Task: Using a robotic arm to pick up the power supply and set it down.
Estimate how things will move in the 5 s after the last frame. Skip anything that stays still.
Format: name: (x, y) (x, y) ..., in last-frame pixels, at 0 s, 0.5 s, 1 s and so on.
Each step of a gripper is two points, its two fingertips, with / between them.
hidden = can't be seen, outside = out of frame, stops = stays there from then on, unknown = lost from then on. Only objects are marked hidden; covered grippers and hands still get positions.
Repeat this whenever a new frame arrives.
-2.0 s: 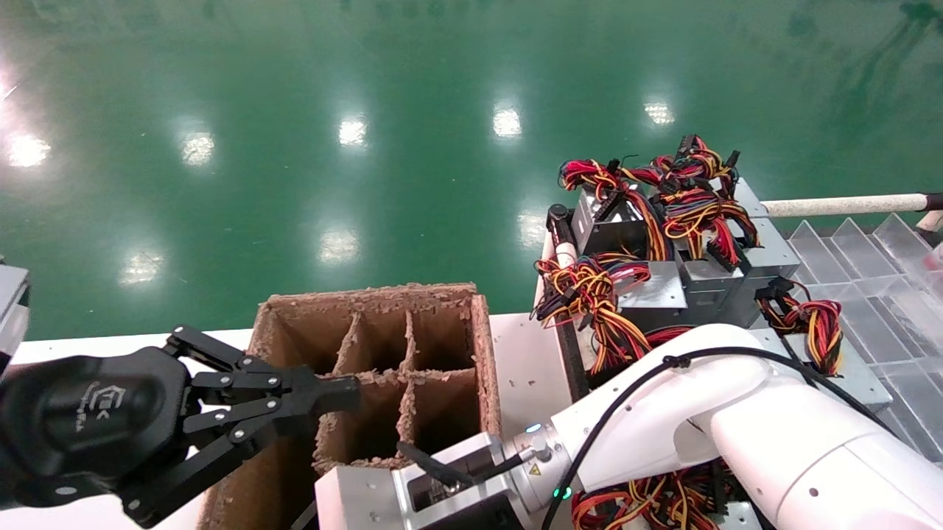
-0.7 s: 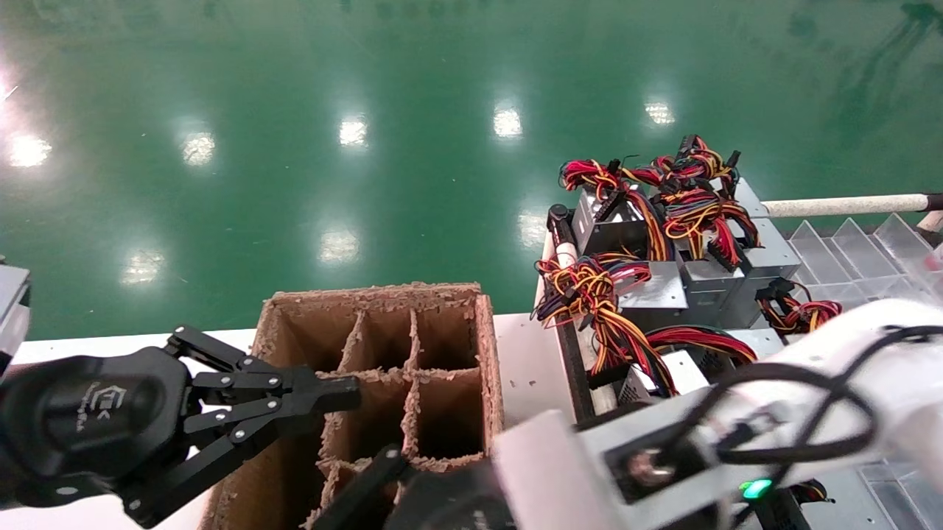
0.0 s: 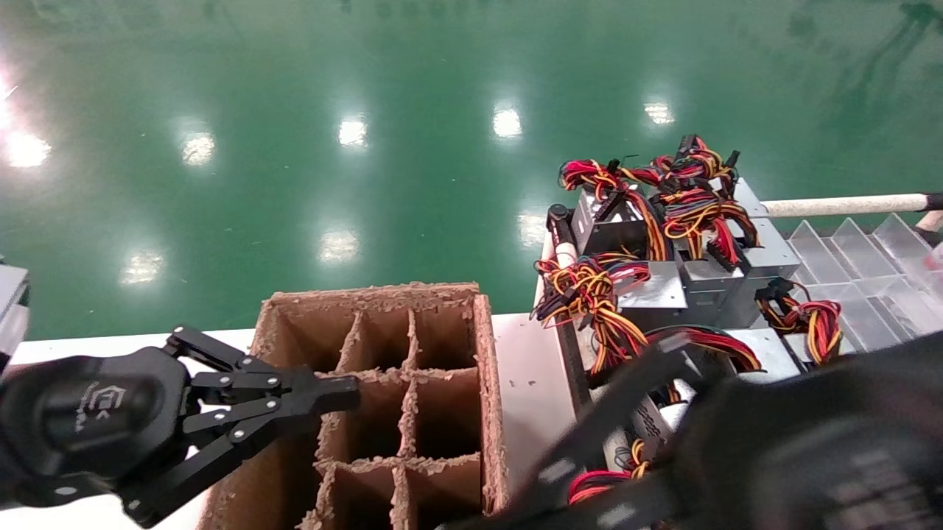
gray power supply with colored cables: hidden (807, 478) hidden hidden hidden (925, 499) (916, 482) (903, 463) (899, 463) stops
robot's right gripper: outside (869, 453)/(863, 431) outside outside outside outside outside outside outside (930, 464)/(936, 423) (905, 366)/(925, 280)

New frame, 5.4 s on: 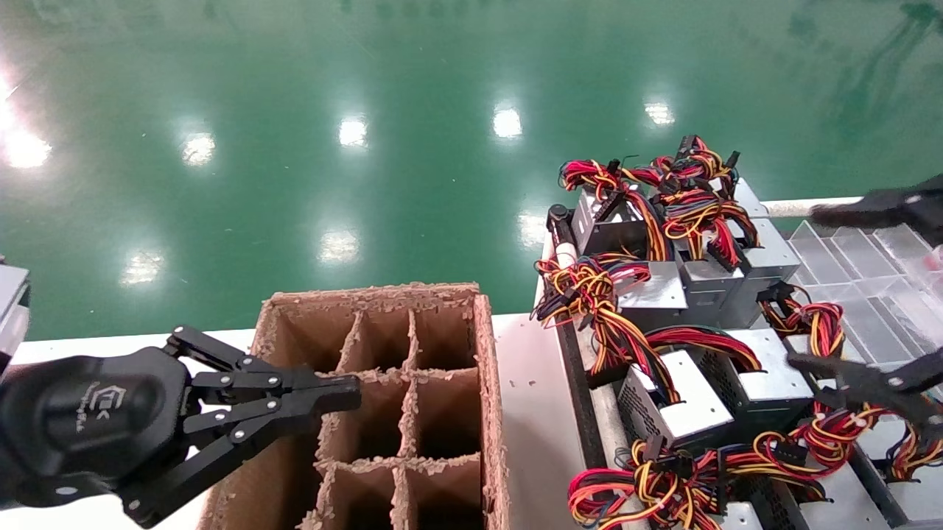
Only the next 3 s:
robot's left gripper: (362, 398)/(361, 390) (361, 408)/(360, 380) (355, 440)/(351, 355) (340, 471)/(337, 335) (333, 482)/(331, 329) stops
robot's right gripper: (832, 370)/(847, 263) (732, 407)/(736, 293) (650, 450)/(650, 328) (588, 493)/(589, 361) (568, 511)/(570, 373) stops

